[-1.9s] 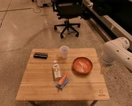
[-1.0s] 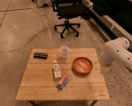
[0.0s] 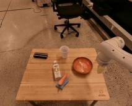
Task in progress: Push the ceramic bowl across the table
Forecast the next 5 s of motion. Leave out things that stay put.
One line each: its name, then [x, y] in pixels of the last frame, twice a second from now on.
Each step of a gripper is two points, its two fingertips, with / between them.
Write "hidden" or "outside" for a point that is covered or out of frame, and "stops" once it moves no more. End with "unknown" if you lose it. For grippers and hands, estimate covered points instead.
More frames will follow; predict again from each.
robot's right gripper: [98, 74]/[95, 62] [96, 73]/[93, 62] [92, 72]/[89, 61] [89, 71]/[86, 60] [86, 71]/[83, 60] [85, 71]/[82, 60] [84, 71]/[81, 61] [83, 70]/[80, 60] [82, 70]/[79, 60] stops

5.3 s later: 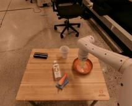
robot's right gripper: [81, 69]/[78, 60] [81, 69]/[78, 60] [80, 69]/[77, 60] [80, 68]/[77, 60] [79, 68]/[76, 60] [79, 68]/[76, 60] [79, 68]/[75, 60] [78, 68]/[75, 60] stops

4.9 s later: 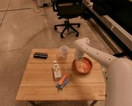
red ceramic bowl: [82, 65] [82, 65] [82, 64] [82, 64] [81, 64] [81, 64] [81, 63] [80, 63] stops
robot's right gripper: [77, 69]/[74, 61] [77, 69]/[74, 61] [77, 69]/[73, 61] [77, 69]/[73, 61] [76, 70]/[73, 62] [76, 70]/[72, 62] [75, 70]/[71, 62] [75, 70]/[71, 62] [75, 70]/[71, 62] stops

